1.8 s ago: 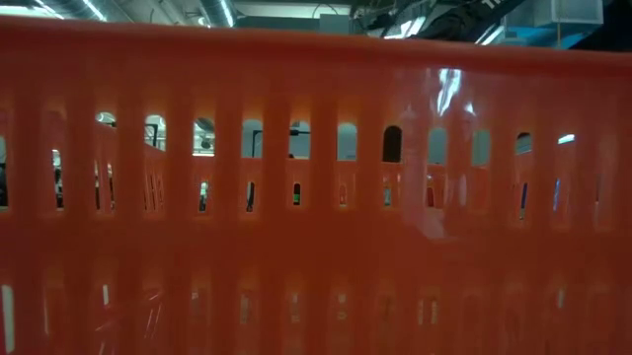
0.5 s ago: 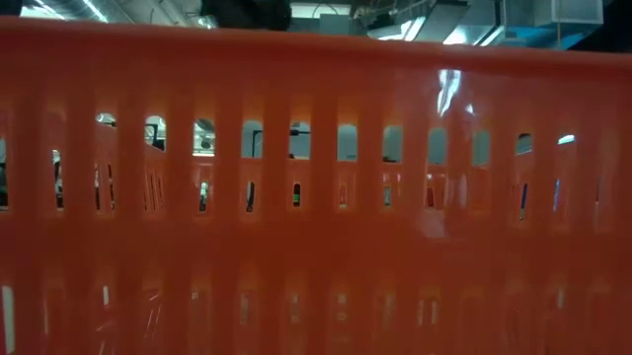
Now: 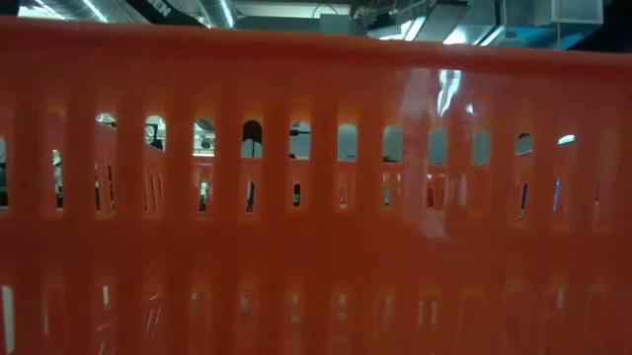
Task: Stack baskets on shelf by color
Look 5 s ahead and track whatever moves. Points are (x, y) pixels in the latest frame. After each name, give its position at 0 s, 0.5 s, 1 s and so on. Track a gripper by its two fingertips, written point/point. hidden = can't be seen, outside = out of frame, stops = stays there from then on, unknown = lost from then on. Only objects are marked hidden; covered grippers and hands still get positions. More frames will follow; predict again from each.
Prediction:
left gripper: (269, 148)/(280, 144) (294, 166)/(304, 162) (311, 170)/(321, 166) (288, 130)/(299, 126) (265, 91)/(278, 87) (247, 59)/(261, 55) outside outside outside outside outside
right gripper: outside outside outside outside outside outside outside outside (390, 128)/(434, 113) (388, 175)/(426, 170) (383, 193)/(411, 195)

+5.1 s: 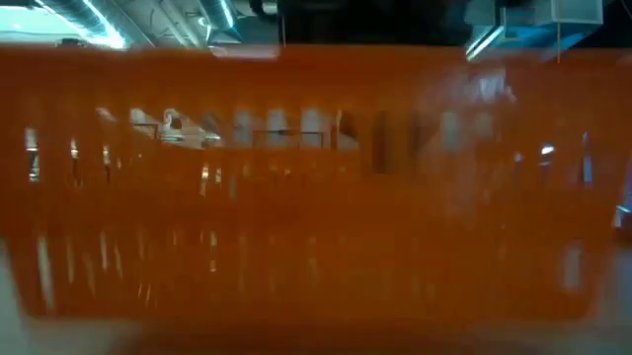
orange plastic basket: (314, 184) (316, 37) (342, 6) (377, 70) (376, 95) (375, 121) (372, 136) (368, 145) (362, 151) (362, 163) (362, 168)
left gripper: outside outside outside (204, 34)/(210, 31) (210, 49)/(217, 46) (216, 64)/(223, 61) (219, 70)/(226, 67) stops
right gripper: (379, 174)/(403, 176) (363, 25)/(375, 25) outside (401, 64)/(408, 64) (401, 88)/(407, 88) (401, 113)/(407, 113) (398, 129)/(404, 129) (392, 140)/(398, 141) (385, 148)/(390, 153) (372, 140)/(379, 144) (370, 147)/(378, 150)

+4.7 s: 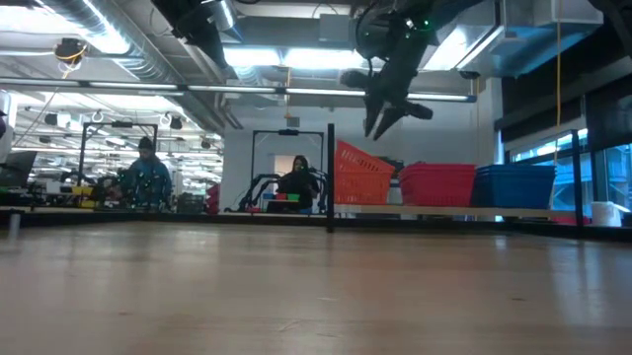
orange plastic basket: (362, 168) (362, 168) (363, 168) (366, 167) (369, 167) (371, 167) (372, 173) (372, 183) stops
left gripper: (220, 71)/(227, 68) (220, 71)/(227, 68) (220, 71)/(227, 68) (221, 71)/(228, 68) (222, 70)/(229, 67) (222, 70)/(229, 67) (222, 70)/(229, 67) (183, 66)/(195, 64) (126, 61)/(146, 58) outside outside
right gripper: (366, 137)/(374, 140) (372, 153)/(380, 156) (374, 163)/(382, 166) (363, 151)/(370, 155) (351, 139)/(359, 143) (341, 135)/(349, 139) (341, 139)/(348, 143) (337, 97)/(345, 101) (332, 41)/(341, 45) outside outside

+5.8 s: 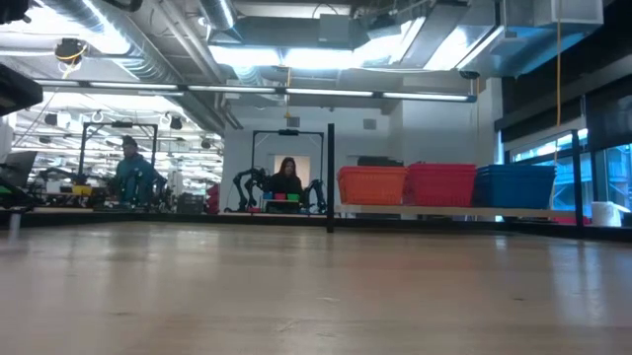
orange plastic basket: hidden hidden hidden hidden (4, 65) (220, 29) (322, 42) (326, 33) (327, 30) (329, 28) (334, 23)
left gripper: outside outside outside outside outside (255, 21)/(260, 16) (294, 35)/(299, 30) (299, 23)/(304, 19) (301, 19)/(306, 15) (301, 19)/(306, 15) outside

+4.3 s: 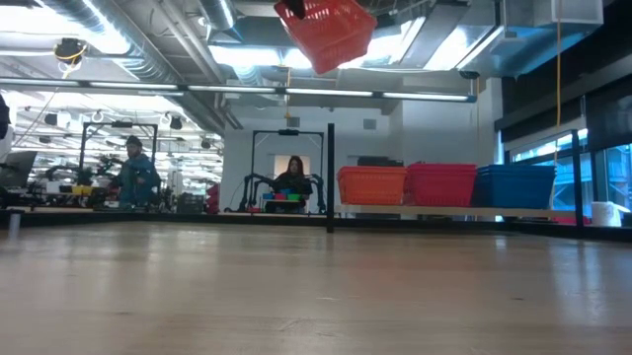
orange plastic basket: (327, 30) (332, 25) (337, 21) (347, 31) (362, 51) (376, 71) (374, 113) (372, 138) (371, 157) stops
right gripper: outside outside (351, 15)/(359, 16) (361, 28)/(369, 29) (378, 49)/(385, 51) (395, 71)/(401, 73) (393, 113)/(399, 116) (391, 139)/(397, 142) (388, 155)/(396, 158) (384, 151)/(398, 154) (384, 139)/(401, 141)

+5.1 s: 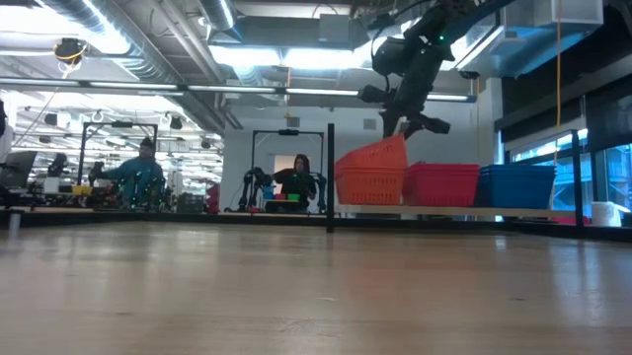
orange plastic basket: (371, 162) (370, 163) (364, 176) (362, 179) (362, 179) (372, 179) (379, 180) stops
right gripper: (384, 140)/(401, 142) (381, 141)/(397, 144) (379, 158)/(389, 161) (366, 139)/(374, 144) (360, 158)/(370, 162) (378, 167)/(389, 169) (369, 133)/(377, 136) outside outside outside outside

